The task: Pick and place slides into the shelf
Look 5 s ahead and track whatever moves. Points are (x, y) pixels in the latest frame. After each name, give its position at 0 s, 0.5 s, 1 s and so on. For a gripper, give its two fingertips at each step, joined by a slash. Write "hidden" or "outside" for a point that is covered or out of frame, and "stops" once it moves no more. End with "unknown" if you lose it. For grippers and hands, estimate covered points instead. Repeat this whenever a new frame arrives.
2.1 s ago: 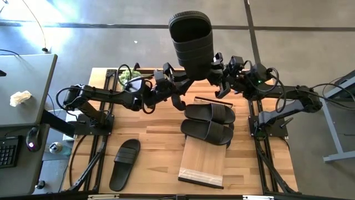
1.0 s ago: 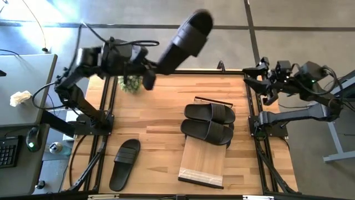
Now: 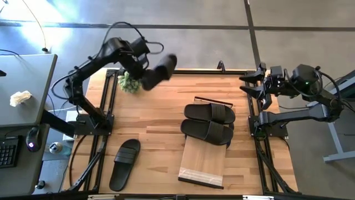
black slide sandal: (159, 72) (156, 95) (153, 119) (152, 139) (157, 146) (166, 155) (171, 162) stops
robot's left gripper: (144, 82)/(146, 83) (144, 101)/(145, 102) (140, 117)/(141, 117) (129, 137)/(130, 137) (138, 142)/(139, 143) (145, 149)/(145, 149) (152, 153)/(152, 154) (152, 153)/(153, 155) (147, 150)/(150, 154) (142, 141)/(143, 145) (143, 145)/(143, 145)
robot's right gripper: (239, 87)/(238, 79) (238, 87)/(238, 79) (237, 90)/(237, 83) (237, 97)/(236, 91) (238, 102)/(236, 97) (254, 119)/(256, 116) (257, 118)/(259, 116) (257, 117)/(259, 115) (257, 116)/(258, 114) (257, 115)/(258, 113) (256, 113)/(257, 110)

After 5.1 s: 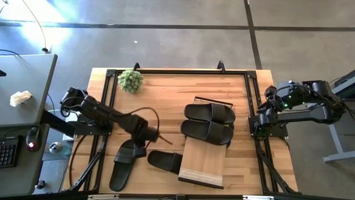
black slide sandal: (125, 164) (125, 164) (125, 164) (125, 164) (125, 164) (125, 164) (125, 164) (125, 164) (125, 164) (124, 163) (129, 155)
robot's left gripper: (141, 146)/(141, 147) (144, 154)/(144, 154) (147, 154)/(147, 155) (137, 157)/(137, 157) (121, 166)/(121, 166) (121, 166)/(121, 166) (115, 162)/(117, 166) (119, 154)/(121, 163) (117, 153)/(119, 162) (118, 155)/(119, 158) (120, 151)/(120, 151)
robot's right gripper: (256, 112)/(257, 109) (256, 111)/(257, 108) (256, 112)/(257, 108) (256, 114)/(257, 110) (256, 112)/(257, 108) (254, 108)/(255, 104) (254, 105)/(255, 101) stops

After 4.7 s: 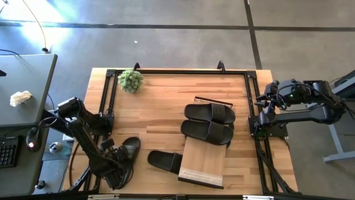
black slide sandal: (172, 163) (172, 163) (172, 163) (172, 163) (172, 163) (172, 163) (172, 165) (172, 167) stops
black slide sandal: (124, 163) (132, 150) (139, 138) (150, 128) (155, 133) (160, 137) (164, 142) (166, 145) stops
robot's left gripper: (119, 155)/(119, 156) (126, 147)/(126, 147) (138, 125)/(138, 125) (155, 118)/(155, 118) (159, 123)/(159, 123) (167, 129)/(167, 129) (167, 135)/(167, 135) (168, 140)/(168, 140) (169, 140)/(168, 141) (171, 132)/(168, 137) (168, 126)/(165, 132)

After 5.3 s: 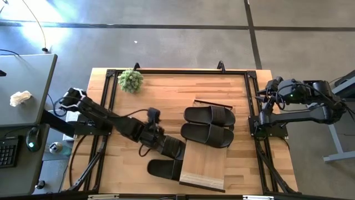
black slide sandal: (166, 145) (166, 145) (166, 145) (166, 145) (169, 146) (171, 147) (174, 147) stops
robot's left gripper: (162, 121)/(161, 127) (137, 130)/(137, 130) (134, 146)/(134, 146) (136, 138)/(136, 138) (141, 134)/(141, 134) (148, 138)/(148, 138) (152, 142)/(152, 142) stops
robot's right gripper: (254, 97)/(256, 94) (253, 107)/(255, 103) (260, 121)/(260, 120) (255, 131)/(255, 131) (243, 123)/(243, 123) (239, 127)/(239, 127) (240, 135)/(240, 135) (245, 121)/(245, 121) (237, 162)/(237, 162) (233, 168)/(233, 168) (226, 168)/(226, 168)

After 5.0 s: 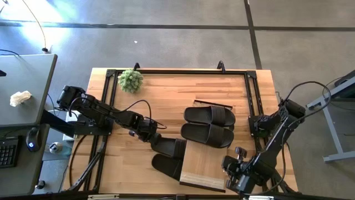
black slide sandal: (175, 148) (176, 148) (181, 149) (183, 149) (181, 149) (183, 149) (186, 150) (191, 151) (195, 153) stops
robot's left gripper: (151, 142)/(151, 142) (154, 139)/(154, 139) (160, 139)/(160, 139) (163, 142)/(163, 142) (158, 137)/(158, 137) (154, 146)/(154, 146) (161, 145)/(161, 145) (167, 150)/(167, 150) (172, 152)/(172, 152) (173, 152)/(173, 152) (156, 145)/(156, 145)

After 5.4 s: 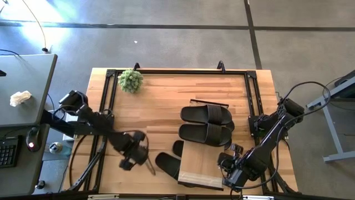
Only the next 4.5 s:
black slide sandal: (177, 169) (177, 169) (177, 169) (183, 172) (187, 175) (188, 176) (188, 176) (188, 176) (191, 177) (193, 177)
robot's left gripper: (137, 153)/(137, 153) (150, 159)/(150, 159) (154, 157)/(154, 157) (159, 164)/(159, 164) (164, 168)/(164, 168) (168, 173)/(168, 173) (166, 169)/(166, 169) (159, 164)/(159, 164) (164, 170)/(164, 170) (168, 173)/(168, 173)

